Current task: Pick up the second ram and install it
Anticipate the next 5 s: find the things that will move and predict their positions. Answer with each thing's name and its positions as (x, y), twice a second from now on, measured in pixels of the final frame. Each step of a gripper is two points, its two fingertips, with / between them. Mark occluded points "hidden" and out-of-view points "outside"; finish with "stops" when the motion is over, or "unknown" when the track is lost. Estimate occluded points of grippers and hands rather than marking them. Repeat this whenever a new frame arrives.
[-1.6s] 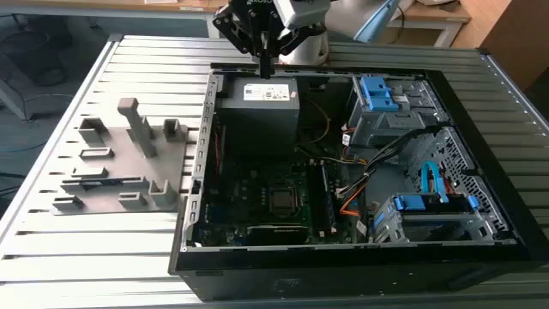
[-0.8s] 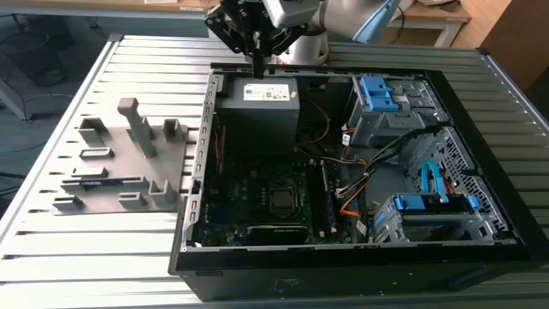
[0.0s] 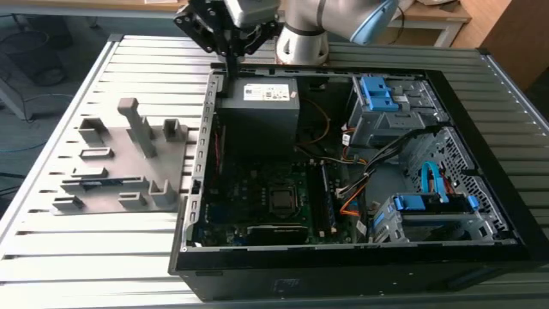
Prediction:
gripper: (235, 74)/(235, 74) (220, 73)/(220, 73) (204, 73)/(204, 73) (189, 73)/(189, 73) (177, 73)/(177, 73) (165, 73)/(164, 73) (156, 75)/(156, 75) (145, 77)/(145, 77) (136, 80)/(135, 80) (128, 83)/(128, 83) (124, 86)/(123, 86)

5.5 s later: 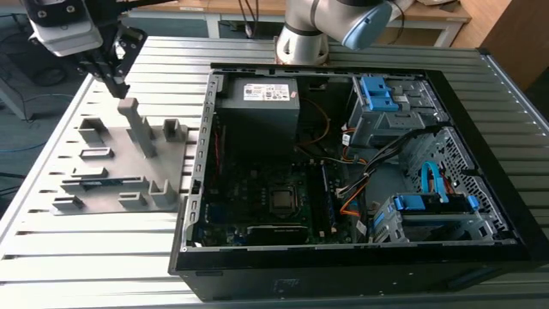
gripper: (122, 93)/(122, 93) (117, 100)/(116, 100) (110, 106)/(110, 106) (106, 110)/(105, 110) (102, 114)/(101, 114) (97, 117)/(96, 117) (91, 121)/(91, 121) (88, 124)/(88, 124) (85, 127)/(85, 127) (83, 131)/(83, 131) (82, 134)/(82, 134)

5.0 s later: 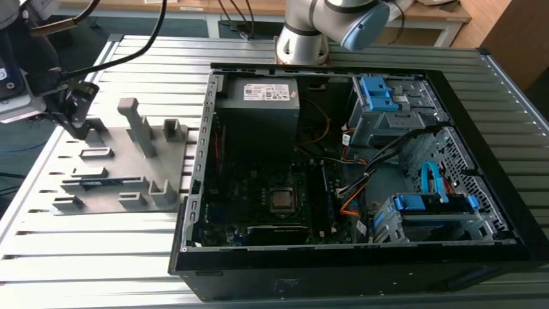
gripper: (82, 134)/(82, 134) (83, 137)/(82, 137) (84, 141)/(84, 141) (85, 145)/(85, 145) (87, 149)/(87, 149) (88, 153)/(88, 153) (90, 157)/(90, 157) (91, 160)/(91, 160) (92, 163)/(92, 163) (93, 166)/(93, 166) (94, 169)/(94, 169)

